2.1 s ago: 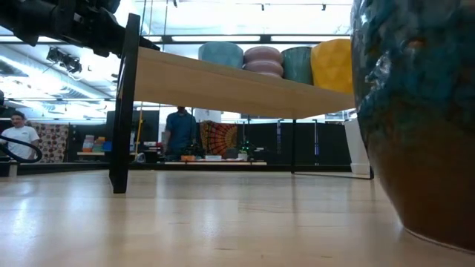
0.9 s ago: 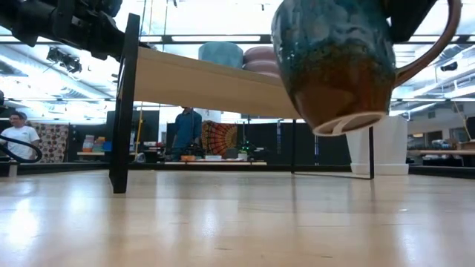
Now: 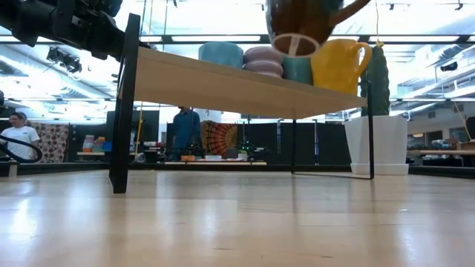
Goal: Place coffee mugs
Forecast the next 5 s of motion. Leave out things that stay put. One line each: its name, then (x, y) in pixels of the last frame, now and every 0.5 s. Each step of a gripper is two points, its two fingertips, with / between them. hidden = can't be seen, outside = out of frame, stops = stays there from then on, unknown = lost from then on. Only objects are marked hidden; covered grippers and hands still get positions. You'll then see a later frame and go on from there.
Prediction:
teal and brown glazed mug: (303, 12) (295, 34) (298, 42) (304, 46) (303, 48) (299, 48) stops
robot's right gripper: outside (318, 24)/(322, 27) (318, 36)/(322, 38) (322, 43)/(326, 45) (322, 43)/(326, 45) (313, 46)/(317, 47) (313, 51)/(317, 53) (316, 45)/(320, 47) (314, 44)/(320, 46) (311, 42)/(323, 47) (318, 26)/(332, 36)

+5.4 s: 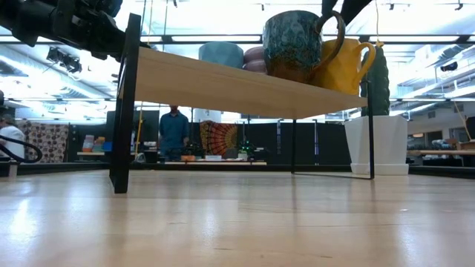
robot's left gripper: (159, 54)/(153, 50) (159, 55)/(153, 50) (159, 57)/(152, 52) (159, 55)/(153, 50) (163, 40)/(157, 34) (143, 10)/outside outside outside outside outside outside
robot's right gripper: (324, 15)/(339, 29) (349, 2)/(363, 16) (361, 17)/(375, 27) (420, 2)/(431, 17) outside outside outside outside outside outside outside

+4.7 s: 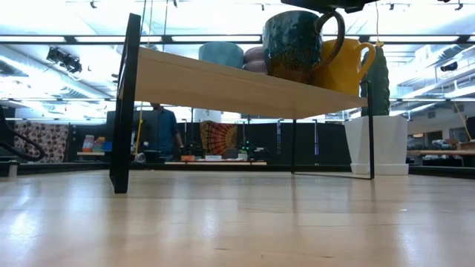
blue and white floral mug: hidden hidden hidden hidden hidden hidden hidden (12, 10) hidden (168, 17) (157, 26)
robot's left gripper: outside outside outside outside outside outside (25, 16)/(10, 1) outside outside (196, 25)/(199, 21) (189, 41)/(191, 38)
robot's right gripper: outside outside outside/(276, 1) outside outside (288, 11)/(283, 15) (313, 3)/(308, 9) outside stops

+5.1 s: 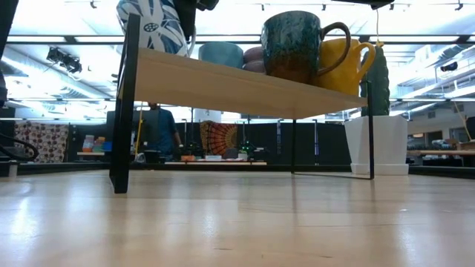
blue and white floral mug: (155, 28) (155, 28) (156, 28) (159, 29) (163, 31) stops
robot's left gripper: (189, 41)/(192, 38) (192, 40)/(195, 35) (192, 44)/(199, 34) (198, 46)/(204, 37) (199, 48)/(205, 41) (199, 49)/(204, 42) (198, 50)/(203, 44) (197, 50)/(201, 45) (199, 37)/(203, 32) outside outside

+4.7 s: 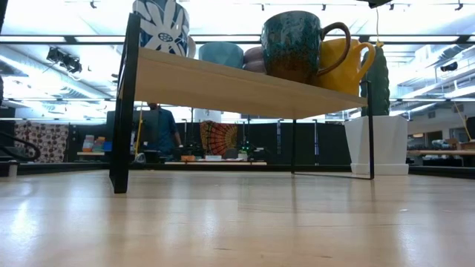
robot's left gripper: outside outside (164, 17)/(152, 9) (163, 22)/(161, 19) (169, 24)/(169, 23) (172, 31)/(172, 31) (179, 33)/(183, 27) (186, 9)/outside outside outside (142, 27)/(138, 20)

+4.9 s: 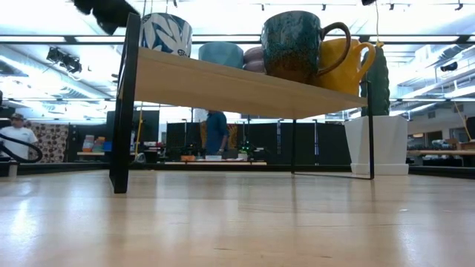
robot's left gripper: (146, 23)/(142, 16) (134, 26)/(130, 20) (129, 30)/(123, 26) (118, 38)/(111, 35) (119, 37)/(112, 31) (122, 31)/(117, 26) (123, 31)/(117, 25) (124, 34)/(119, 28) (126, 42)/(123, 36) (126, 45)/(124, 41) (124, 40)/(120, 35)
robot's right gripper: outside outside/(288, 3) outside outside (186, 15)/(194, 21) (177, 32)/(186, 35) (176, 32)/(184, 33) (183, 33)/(190, 30) outside outside outside

